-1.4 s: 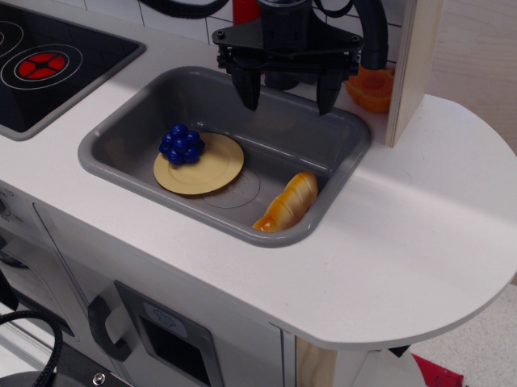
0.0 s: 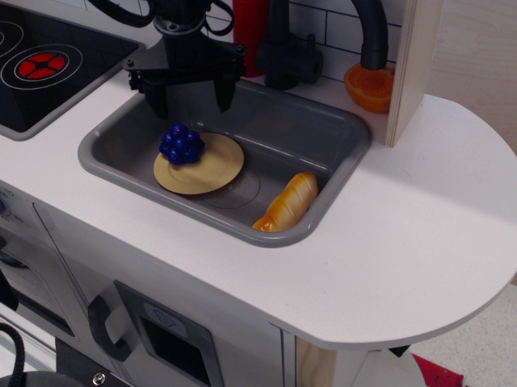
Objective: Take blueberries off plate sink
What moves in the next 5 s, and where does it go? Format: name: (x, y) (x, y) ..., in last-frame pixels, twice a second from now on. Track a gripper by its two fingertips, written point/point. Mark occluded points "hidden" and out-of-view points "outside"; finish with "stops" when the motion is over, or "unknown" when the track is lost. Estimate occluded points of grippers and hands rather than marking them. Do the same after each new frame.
blue toy blueberry cluster: (182, 145) (182, 145) (182, 145) (182, 142) (182, 137) (185, 128) (203, 122) (230, 143) (225, 178) (216, 191) (225, 202)
black robot gripper: (162, 118)/(224, 111) (157, 127)/(215, 120) (151, 137)/(206, 129) (152, 139)/(201, 130) (159, 136)/(200, 127) (166, 129)/(201, 121) (183, 124)/(218, 116) (210, 144)/(246, 136) (201, 175)/(243, 170) (192, 190)/(234, 186) (189, 198)/(252, 191)

